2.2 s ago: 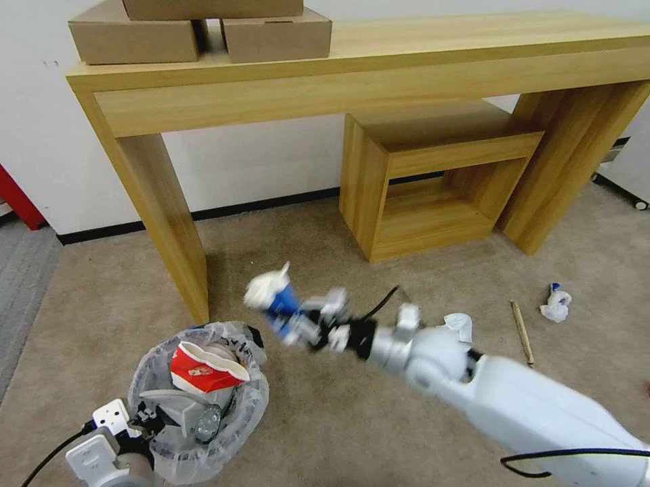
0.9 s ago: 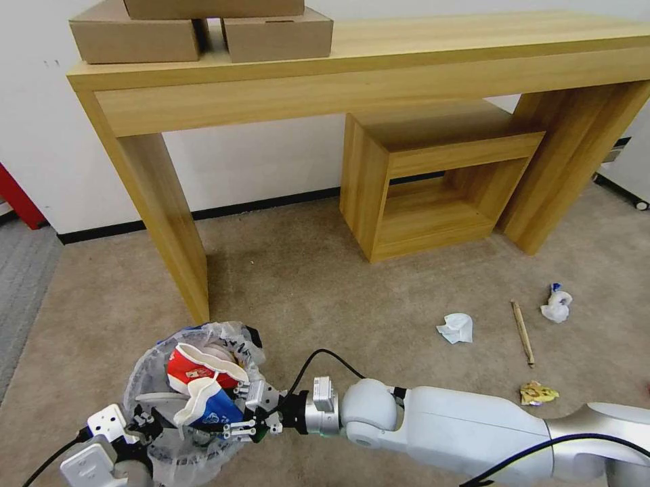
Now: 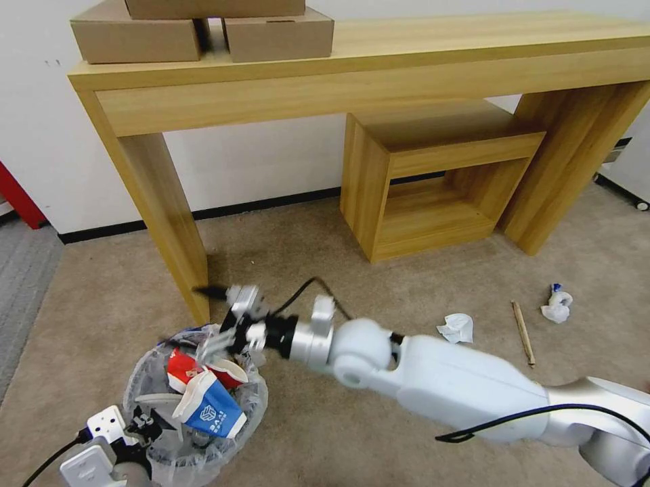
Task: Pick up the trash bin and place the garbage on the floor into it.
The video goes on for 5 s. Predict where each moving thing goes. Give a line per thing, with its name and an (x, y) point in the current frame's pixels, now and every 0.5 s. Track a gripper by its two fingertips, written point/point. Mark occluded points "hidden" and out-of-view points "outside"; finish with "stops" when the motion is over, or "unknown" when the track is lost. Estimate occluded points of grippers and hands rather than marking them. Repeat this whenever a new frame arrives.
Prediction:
trash bin with plastic liner: (196, 406) (199, 405) (212, 403) (227, 395) (236, 396) (239, 398) (243, 401) stops
blue paper cup: (210, 407) (214, 408) (226, 407) (238, 403) (246, 405) (250, 407) stops
yellow snack wrapper: hidden hidden hidden (538, 394) hidden (511, 375) (465, 349) (442, 339) (418, 330) (413, 328) (409, 327)
crumpled pale blue tissue: (456, 328) (456, 328) hidden (456, 328) (453, 327) (431, 320) (389, 307) (366, 303) (344, 300) (339, 299) (334, 299)
robot's left gripper: (138, 411)/(138, 410) (141, 411)/(141, 411) (157, 401)/(157, 401) (171, 389)/(171, 388) (180, 386)/(180, 385) (185, 388)/(186, 388) (189, 392)/(189, 392) stops
robot's right gripper: (191, 304)/(160, 357) (298, 242)/(265, 268) (413, 254)/(374, 267) (497, 286)/(447, 289) (541, 291)/(483, 287) (605, 295)/(534, 286) (625, 303)/(549, 291) (618, 311)/(545, 296) (607, 308)/(535, 295) (589, 300)/(518, 292) (575, 298)/(507, 289)

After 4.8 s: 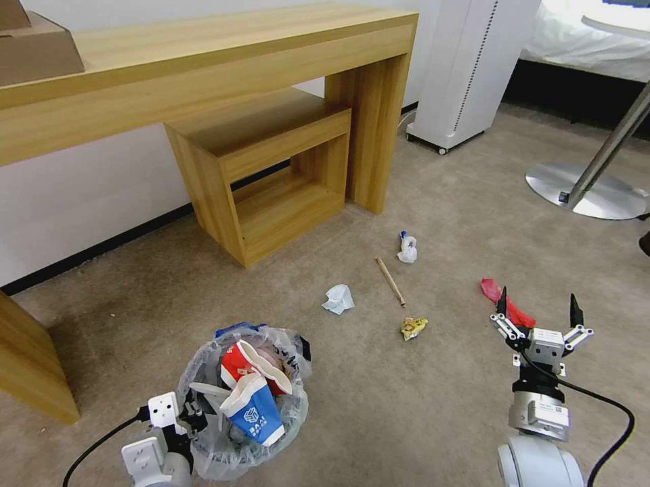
trash bin with plastic liner: (243, 401) (244, 404) (244, 406) (245, 407) (244, 407) (239, 406) (235, 405) (233, 407) (235, 413) (236, 418) (238, 419)
blue paper cup: (253, 410) (253, 411) (253, 414) (255, 415) (254, 416) (250, 415) (246, 414) (245, 415) (247, 421) (248, 425) (249, 429)
yellow snack wrapper: (412, 328) (401, 325) (401, 325) (401, 325) (406, 351) (408, 358) (409, 364) stops
crumpled pale blue tissue: (338, 299) (326, 299) (326, 299) (326, 299) (326, 323) (326, 328) (327, 334) stops
robot's left gripper: (189, 392)/(189, 392) (189, 394)/(189, 394) (189, 396)/(189, 396) (189, 397)/(190, 397) (188, 398)/(188, 398) (185, 399)/(186, 399) (179, 400)/(180, 400) (174, 401)/(174, 400) (176, 410)/(176, 410) (181, 413)/(181, 413) (182, 417)/(182, 416)
robot's right gripper: (573, 300)/(505, 291) (570, 297)/(503, 289) (562, 296)/(495, 289) (548, 297)/(484, 291) (540, 295)/(478, 291) (545, 288)/(482, 284) (515, 273)/(462, 277) (444, 307)/(406, 307) (438, 331)/(401, 329) (454, 342)/(417, 340) (440, 349)/(405, 349)

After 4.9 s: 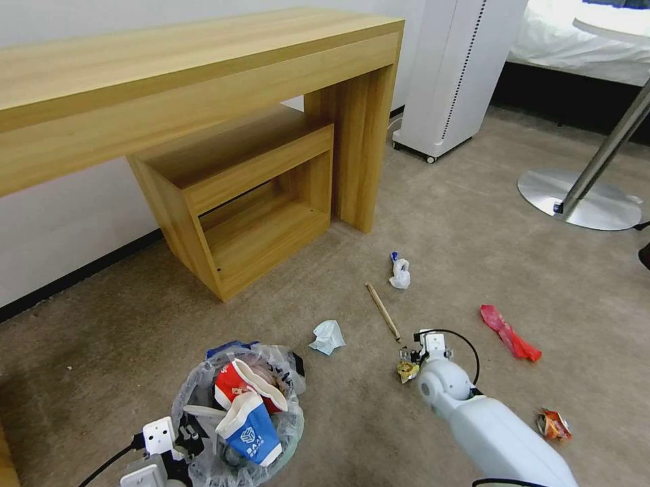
yellow snack wrapper: (410, 368) (409, 370) (408, 371) (402, 367) (397, 365) (394, 365) (393, 363) (391, 357) (375, 315) (308, 301) (250, 350)
robot's right gripper: (441, 347)/(406, 346) (438, 359)/(404, 360) (442, 361)/(408, 362) (433, 354)/(399, 354) (422, 360)/(389, 359) (412, 358)/(385, 358) (399, 350)/(390, 350) (394, 354)/(394, 354) (391, 305)/(391, 305) (318, 273)/(318, 273) (242, 334)/(242, 334)

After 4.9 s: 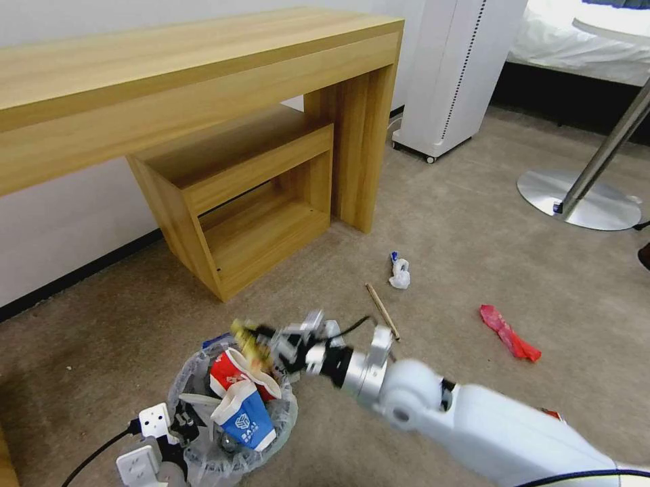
trash bin with plastic liner: (233, 411) (236, 414) (239, 417) (242, 420) (243, 427) (242, 424) (240, 423) (236, 422) (232, 418) (229, 411) (225, 407)
blue paper cup: (244, 415) (247, 422) (251, 429) (254, 436) (248, 448) (248, 446) (252, 440) (249, 436) (246, 430) (243, 421) (239, 417)
yellow snack wrapper: (252, 346) (245, 365) (238, 384) (231, 403) (228, 414) (228, 410) (236, 401) (241, 398) (243, 393) (241, 384) (237, 380)
robot's left gripper: (180, 405)/(180, 405) (180, 413)/(180, 413) (188, 411)/(188, 411) (186, 411)/(187, 411) (186, 413)/(187, 413) (185, 416)/(185, 416) (187, 418)/(188, 418) (183, 419)/(183, 419) (174, 416)/(174, 416) (173, 403)/(173, 403) (168, 400)/(168, 399)
robot's right gripper: (253, 312)/(253, 312) (229, 378)/(229, 378) (227, 390)/(227, 390) (227, 399)/(226, 399) (228, 412)/(227, 412) (226, 406)/(213, 427) (235, 373)/(207, 414) (233, 354)/(203, 394) (298, 253)/(262, 267) (395, 237)/(356, 243) (456, 249)/(412, 250)

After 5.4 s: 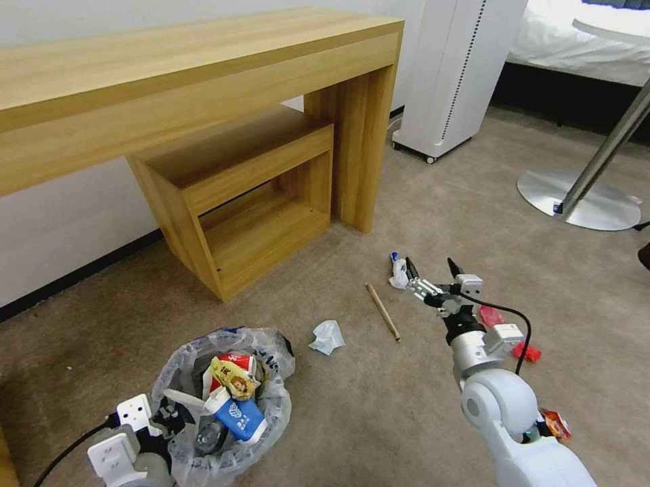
trash bin with plastic liner: (222, 406) (223, 408) (225, 414) (226, 421) (229, 426) (234, 428) stops
blue paper cup: (237, 415) (237, 418) (238, 426) (240, 434) (243, 440) (248, 444) stops
yellow snack wrapper: (234, 378) (234, 381) (236, 388) (238, 396) (241, 401) (246, 405) stops
crumpled pale blue tissue: (327, 337) (327, 337) (327, 337) (327, 337) (327, 337) (329, 338) (330, 339) (331, 340) (316, 333) (292, 273) (266, 325)
robot's left gripper: (164, 400)/(164, 400) (166, 400)/(166, 400) (165, 412)/(165, 412) (166, 420)/(167, 420) (172, 426)/(172, 426) (177, 427)/(177, 427) stops
robot's right gripper: (451, 260)/(409, 258) (415, 263)/(380, 261) (367, 285)/(336, 282) (355, 307)/(324, 306) (339, 320)/(309, 322) (351, 324)/(321, 328) (356, 328)/(327, 333) (343, 329)/(329, 332) (331, 331)/(331, 331) (294, 255)/(293, 255) (254, 301)/(254, 301)

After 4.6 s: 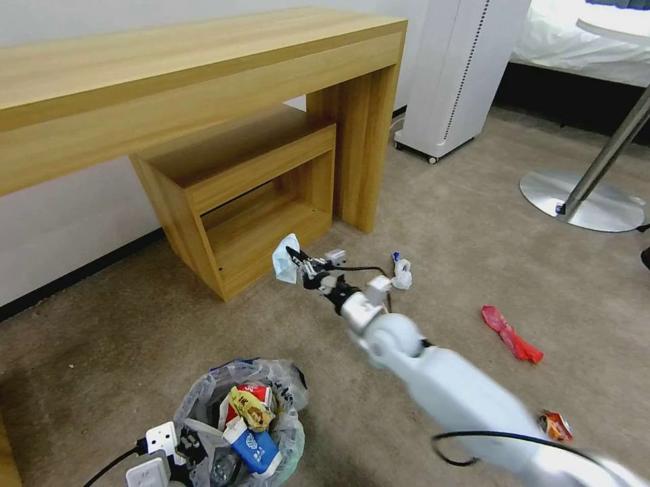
trash bin with plastic liner: (239, 431) (237, 430) (236, 429) (237, 431) (237, 432) (238, 431) (241, 424) (244, 411) stops
blue paper cup: (253, 447) (251, 446) (250, 446) (248, 446) (246, 447) (247, 442) (251, 428) (254, 413) stops
yellow snack wrapper: (251, 408) (249, 407) (247, 407) (242, 408) (238, 409) (243, 407) (248, 401) (253, 387) stops
crumpled pale blue tissue: (287, 259) (260, 342) (237, 409) (228, 415) (219, 422) (222, 414) (227, 400) (231, 384) stops
robot's left gripper: (182, 431)/(182, 431) (180, 429)/(180, 429) (179, 433)/(180, 433) (186, 434)/(186, 434) (183, 438)/(183, 438) (184, 437)/(184, 437) (183, 421)/(183, 420) (187, 401)/(188, 400) (186, 400)/(186, 400) (184, 404)/(184, 404) (189, 409)/(189, 409)
robot's right gripper: (289, 247)/(289, 247) (246, 326)/(246, 326) (234, 400)/(234, 400) (216, 425)/(215, 425) (213, 418)/(208, 422) (238, 387)/(214, 408) (281, 262)/(245, 284) (413, 216)/(371, 222) (524, 248)/(471, 248) (565, 266)/(504, 265) (571, 284)/(507, 283)

